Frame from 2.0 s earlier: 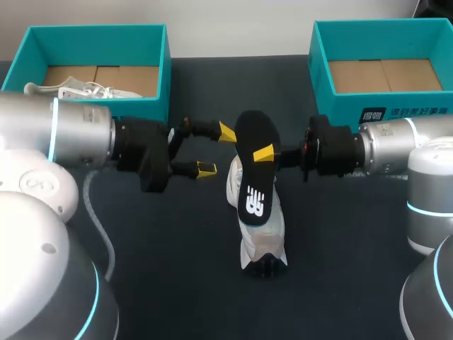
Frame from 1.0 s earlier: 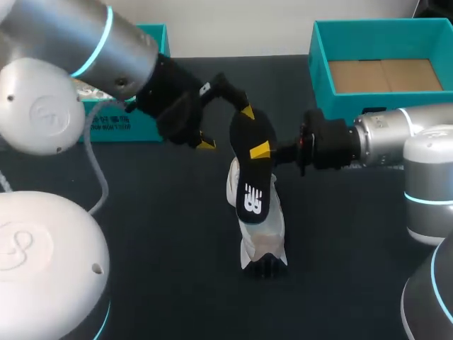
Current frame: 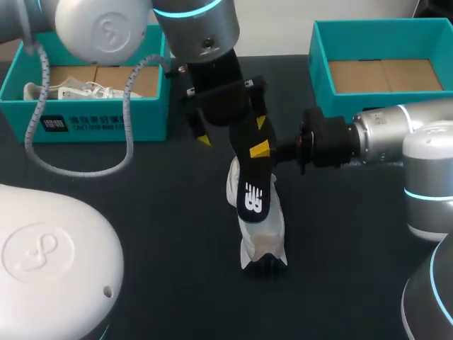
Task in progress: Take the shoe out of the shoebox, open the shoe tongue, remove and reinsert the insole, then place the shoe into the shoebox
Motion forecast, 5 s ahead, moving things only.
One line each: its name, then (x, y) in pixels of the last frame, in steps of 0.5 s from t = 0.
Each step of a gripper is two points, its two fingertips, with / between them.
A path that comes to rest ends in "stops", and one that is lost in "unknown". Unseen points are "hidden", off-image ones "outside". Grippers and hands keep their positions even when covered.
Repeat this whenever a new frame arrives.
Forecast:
robot's left gripper: (254, 129)/(211, 144) (252, 128)/(207, 138) (263, 124)/(217, 131) (263, 125)/(217, 131) (269, 122)/(224, 131) (254, 117)/(213, 134) (242, 118)/(206, 142) (242, 110)/(211, 138) (226, 115)/(209, 147) (220, 121)/(210, 153) (218, 121)/(214, 152)

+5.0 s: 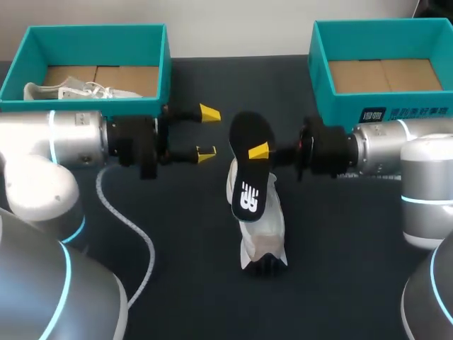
black insole with white logo: (251, 165) (248, 166) (246, 166) (245, 167) (244, 168) (237, 162) (229, 155) (224, 150) (224, 149) (231, 162) (237, 183)
robot's left gripper: (218, 121)/(214, 152) (229, 138)/(230, 158) (243, 143)/(243, 155) (249, 148)/(249, 154) (250, 152)/(250, 154) (244, 148)/(244, 150) (236, 142)/(236, 145) (231, 138)/(231, 141) (231, 139)/(231, 142) (236, 145)/(236, 148) (246, 179)/(246, 182)
robot's right gripper: (248, 160)/(248, 161) (244, 160)/(244, 162) (243, 160)/(243, 161) (242, 161)/(242, 163) (242, 162)/(242, 164) (253, 166)/(256, 182) (256, 176)/(265, 176) (258, 179)/(270, 173) (273, 188)/(281, 168) (285, 194)/(289, 164) (308, 215)/(301, 177)

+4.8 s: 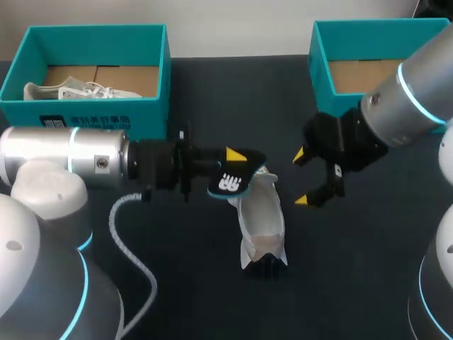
black insole with white logo: (236, 172) (239, 200) (239, 202) (239, 202) (241, 208) (244, 216) (249, 225) (256, 226) (256, 223) (258, 217) (259, 214)
robot's left gripper: (245, 163)/(245, 166) (247, 191)/(247, 194) (247, 192)/(247, 195) (247, 192)/(247, 195) (247, 192)/(247, 195) (253, 216)/(253, 219) (260, 221)/(260, 224) (268, 222)/(268, 225) (264, 222)/(264, 225) (262, 216)/(262, 218) (265, 211)/(265, 215)
robot's right gripper: (299, 205)/(297, 169) (314, 220)/(306, 184) (315, 220)/(307, 184) (299, 221)/(293, 184) (292, 227)/(288, 190) stops

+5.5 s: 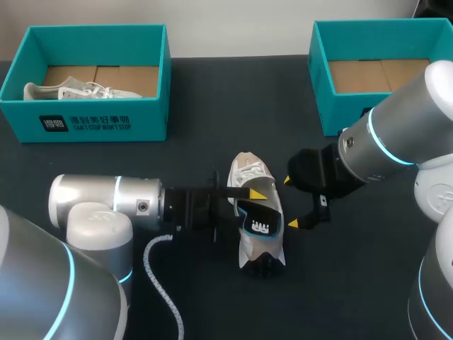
black insole with white logo: (259, 216) (259, 219) (258, 213) (258, 205) (259, 205) (259, 203) stops
robot's left gripper: (265, 203)/(264, 220) (257, 209)/(257, 224) (254, 223)/(254, 225) (254, 213)/(255, 214) (257, 200)/(258, 215) (259, 213)/(259, 219) (257, 212)/(257, 214) (261, 204)/(259, 217) (260, 219)/(259, 221) (254, 218)/(254, 219) (260, 217)/(259, 221)

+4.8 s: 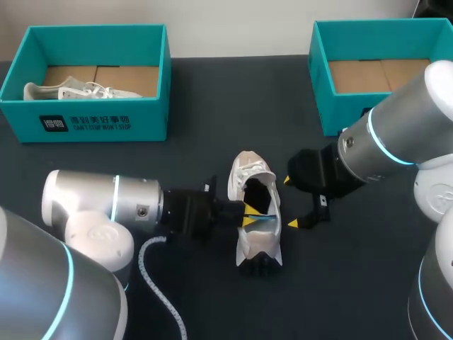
robot's left gripper: (258, 218)/(257, 219) (259, 208)/(257, 226) (254, 203)/(252, 224) (246, 188)/(240, 218) (244, 165)/(227, 200) (246, 151)/(216, 182) (250, 154)/(212, 176) (250, 159)/(209, 175) (239, 170)/(222, 173) (229, 177)/(229, 177) (247, 202)/(246, 203)
robot's right gripper: (292, 227)/(288, 190) (292, 227)/(288, 190) (292, 227)/(288, 190) (292, 227)/(288, 190) (292, 227)/(288, 190) (298, 219)/(294, 181) (335, 198)/(329, 160) (372, 184)/(362, 144) (380, 181)/(370, 140) stops

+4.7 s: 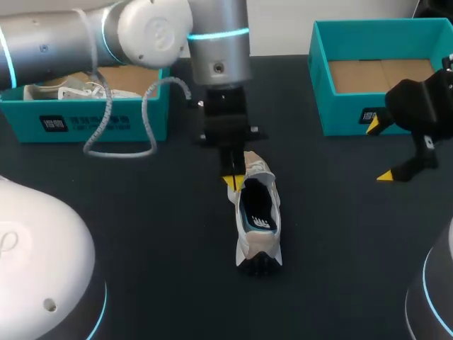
robot's left gripper: (235, 191)/(235, 191) (254, 213)/(254, 213) (258, 234)/(257, 234) (265, 231)/(264, 231) (267, 241)/(267, 241) (262, 243)/(262, 243) (258, 231)/(257, 231) (259, 229)/(258, 229) (255, 207)/(255, 207) (268, 210)/(243, 212) (271, 211)/(233, 211)

